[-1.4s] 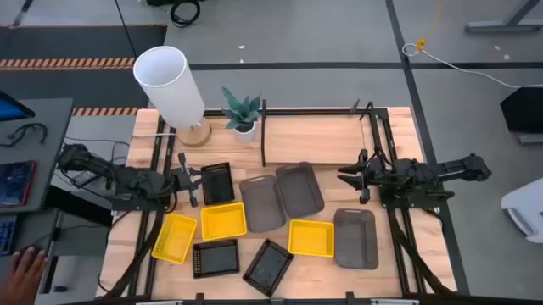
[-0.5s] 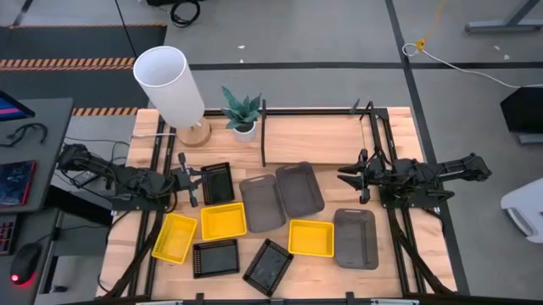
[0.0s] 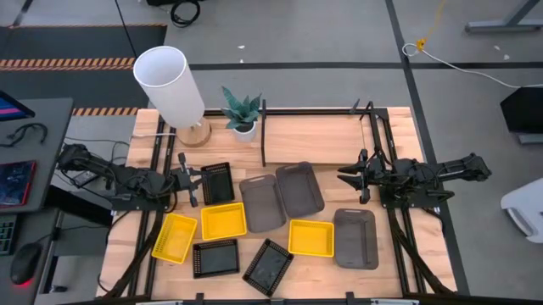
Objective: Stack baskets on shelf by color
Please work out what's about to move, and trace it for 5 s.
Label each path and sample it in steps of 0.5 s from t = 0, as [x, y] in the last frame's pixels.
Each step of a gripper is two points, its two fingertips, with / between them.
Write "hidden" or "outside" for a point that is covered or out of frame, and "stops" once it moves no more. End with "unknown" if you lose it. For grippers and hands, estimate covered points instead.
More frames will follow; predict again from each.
robot's left gripper: [213, 172]/[214, 173] [213, 172]/[214, 173] [213, 171]/[214, 173] [214, 176]/[215, 178] [214, 182]/[214, 182] [206, 201]/[206, 202] [206, 213]/[207, 215] [197, 226]/[199, 229] [185, 213]/[188, 218] [186, 208]/[186, 220] [185, 211]/[184, 222]

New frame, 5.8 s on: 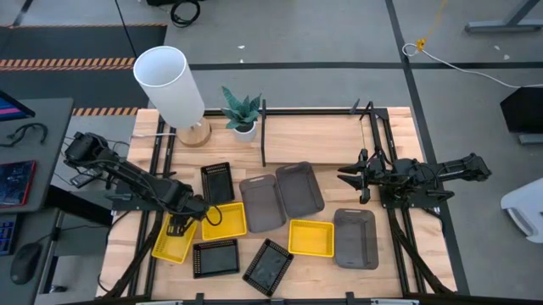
yellow plastic basket: [175, 238] [175, 239] [175, 239] [188, 233] [209, 216] [212, 213] [212, 216] [213, 219] stops
robot's left gripper: [186, 214]/[185, 221] [182, 220]/[182, 220] [179, 219]/[179, 219] [205, 208]/[205, 208] [225, 197]/[225, 198] [231, 202]/[231, 202] [230, 210]/[229, 210] [230, 212]/[227, 212] [235, 213]/[227, 218] [219, 222]/[217, 229] [219, 249]/[221, 256]

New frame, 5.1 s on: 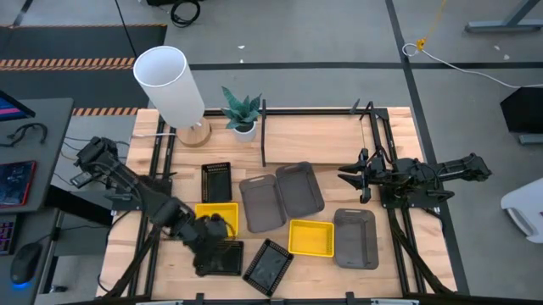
robot's left gripper: [219, 255]/[220, 262] [222, 274]/[222, 284] [223, 272]/[223, 283] [223, 273]/[225, 283] [221, 274]/[222, 284] [222, 276]/[223, 286] [222, 280]/[223, 287] [221, 285]/[221, 286] stops

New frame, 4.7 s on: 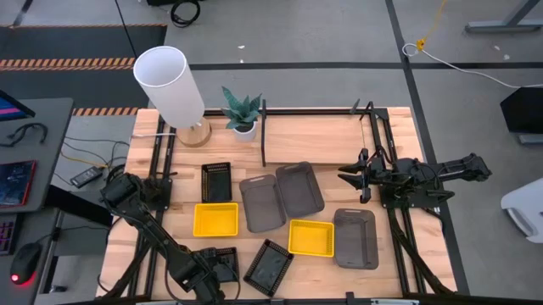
black plastic basket: [215, 266] [215, 266] [213, 266] [210, 266] [211, 250] [226, 240] [242, 231] [241, 218] [229, 202] [216, 187] [212, 181]
robot's left gripper: [218, 285]/[218, 285] [217, 285]/[217, 286] [213, 284]/[213, 285] [213, 284]/[213, 284] [215, 265]/[215, 265] [233, 250]/[233, 250] [253, 240]/[253, 240] [248, 209]/[248, 209] [223, 173]/[224, 173] [224, 172]/[224, 172] [226, 177]/[228, 177]

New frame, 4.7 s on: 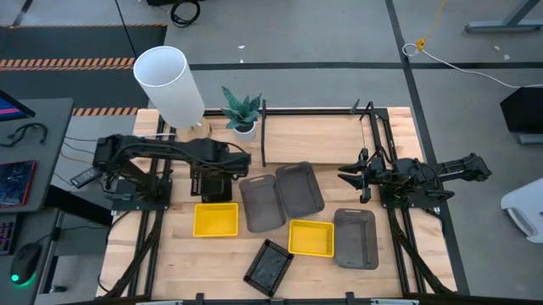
black plastic basket: [268, 268] [268, 268] [268, 268] [268, 268] [268, 268] [268, 268] [268, 268] [268, 268] [261, 260] [252, 251] [243, 242]
robot's left gripper: [225, 173]/[225, 173] [227, 178]/[231, 178] [245, 189]/[251, 190] [270, 228]/[274, 230] [258, 249]/[262, 249] [256, 248]/[259, 249] [253, 256]/[263, 259] [252, 255]/[262, 258] [254, 256]/[258, 257] [255, 260]/[255, 260] [235, 233]/[235, 233]

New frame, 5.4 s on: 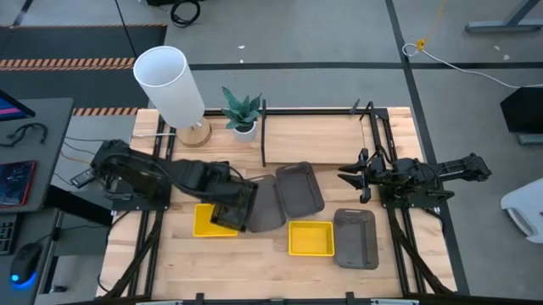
black plastic basket: [234, 203] [220, 184] stops
robot's left gripper: [225, 196]/[225, 196] [208, 182]/[208, 182] [203, 183]/[204, 183] [205, 183]/[207, 182] [229, 180]/[236, 181] [274, 196]/[279, 197] [300, 216]/[304, 221] [304, 234]/[308, 247] [302, 241]/[304, 255] [304, 246]/[304, 259] [298, 244]/[298, 254]

